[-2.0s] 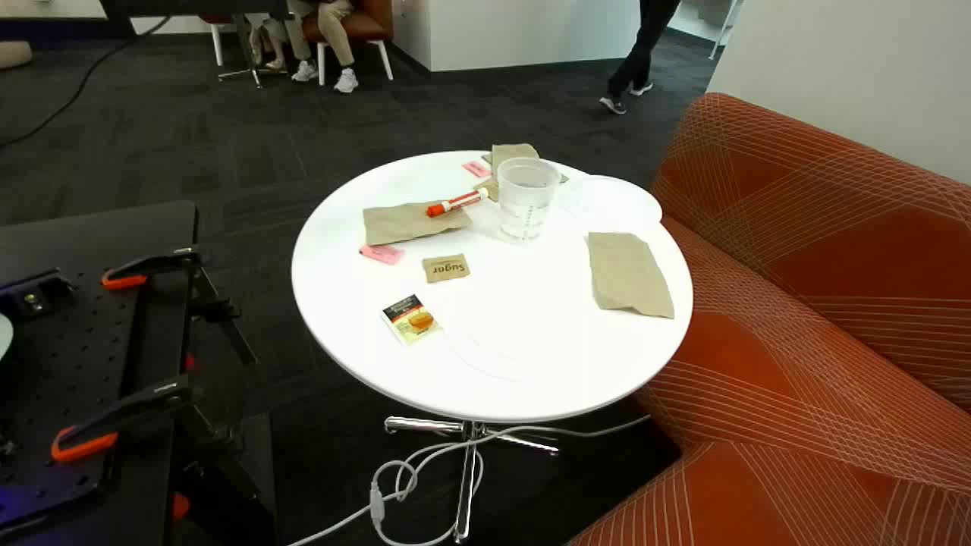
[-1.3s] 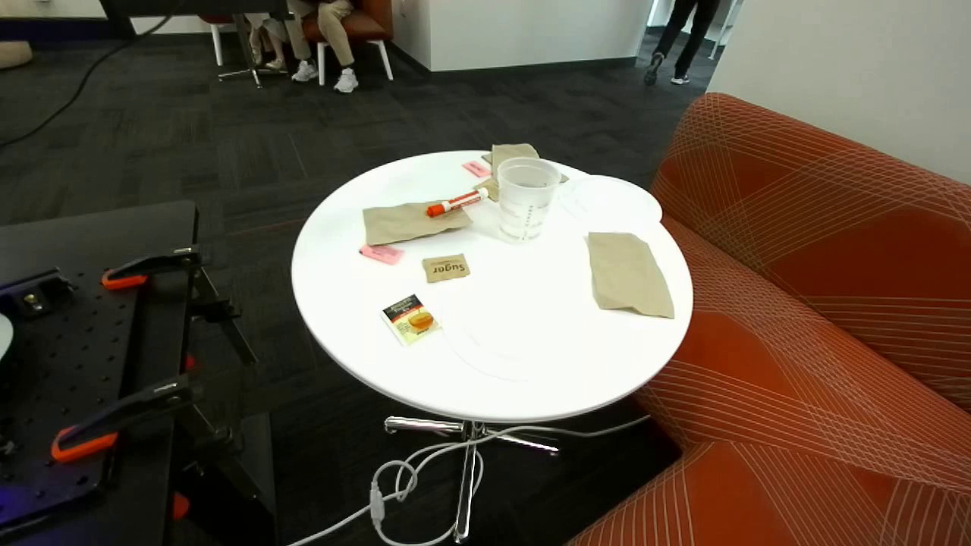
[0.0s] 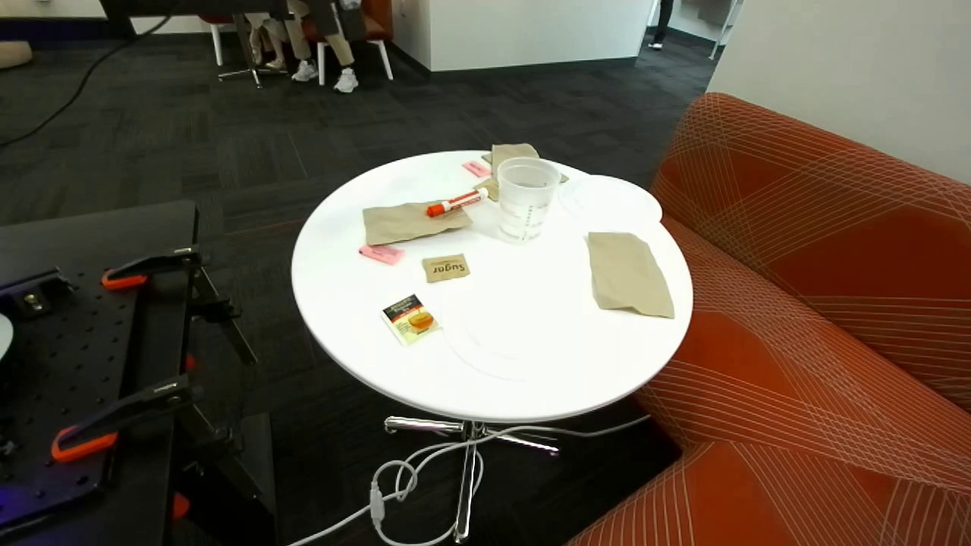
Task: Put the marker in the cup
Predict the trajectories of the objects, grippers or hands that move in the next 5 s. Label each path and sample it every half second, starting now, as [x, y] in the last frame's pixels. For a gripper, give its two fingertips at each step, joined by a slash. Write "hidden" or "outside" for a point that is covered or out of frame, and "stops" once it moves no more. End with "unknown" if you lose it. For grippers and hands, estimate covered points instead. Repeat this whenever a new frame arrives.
gripper: [359, 36]/[331, 32] [413, 75]/[378, 65] [425, 73]/[388, 63] [427, 78]/[391, 67] [449, 120]/[414, 101] [459, 155]/[427, 133] [459, 174]/[428, 152] [465, 189]/[436, 166] [475, 199]/[446, 176] [479, 206]/[455, 188] [475, 204]/[468, 198]

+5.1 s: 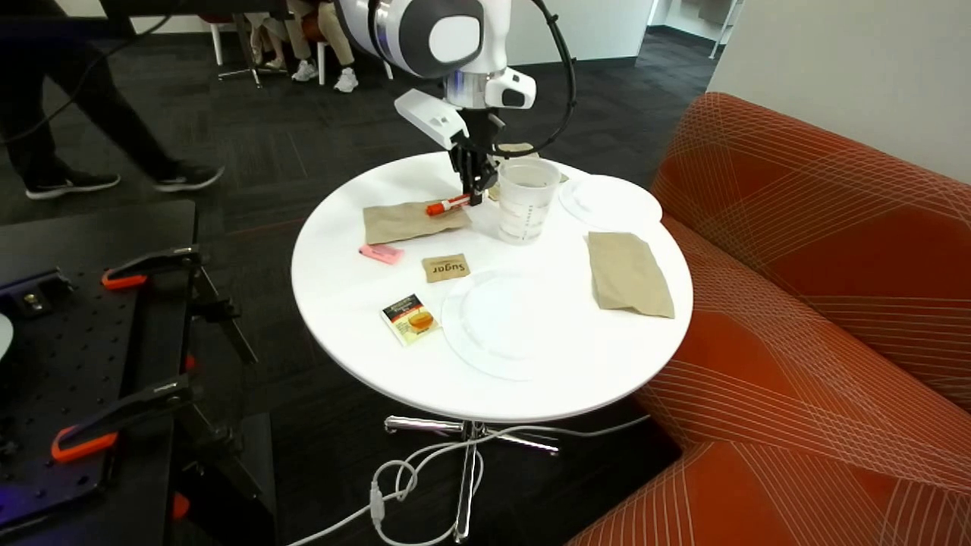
red and white marker: [457, 202] [457, 175] [457, 127] [457, 81] [455, 86] [468, 87] [491, 85] [507, 80] [512, 79] [513, 82] [523, 71]
gripper: [475, 203]/[469, 198] [476, 177]/[470, 172] [479, 122]/[472, 118] [480, 81]/[473, 79] [479, 88]/[472, 85] [488, 88]/[483, 86] [515, 83]/[514, 82] [527, 76]/[530, 74] [521, 63]/[529, 62] [520, 71]/[529, 71] [529, 61]/[538, 61]

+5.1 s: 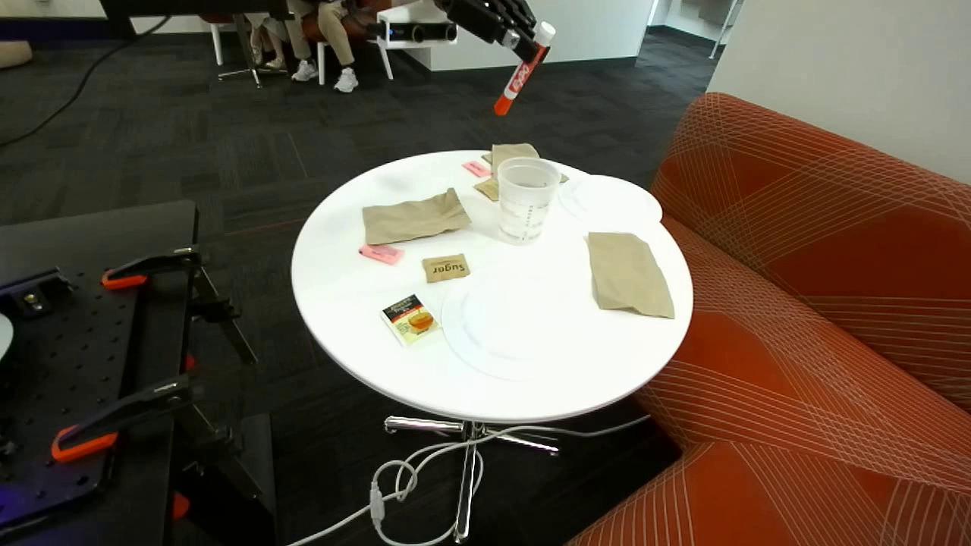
red and white marker: [525, 70] [531, 71] [539, 84] [547, 99] [552, 113] [554, 128] [551, 145] [543, 165] [533, 186] [523, 206] [522, 208]
gripper: [533, 57]/[541, 57] [542, 52]/[550, 53] [542, 77]/[550, 76] [552, 91]/[560, 90] [558, 101]/[566, 100] [559, 117]/[566, 116] [557, 136]/[564, 134] [554, 157]/[561, 156] [546, 159]/[567, 153] [537, 140]/[571, 132] [527, 78]/[568, 74]

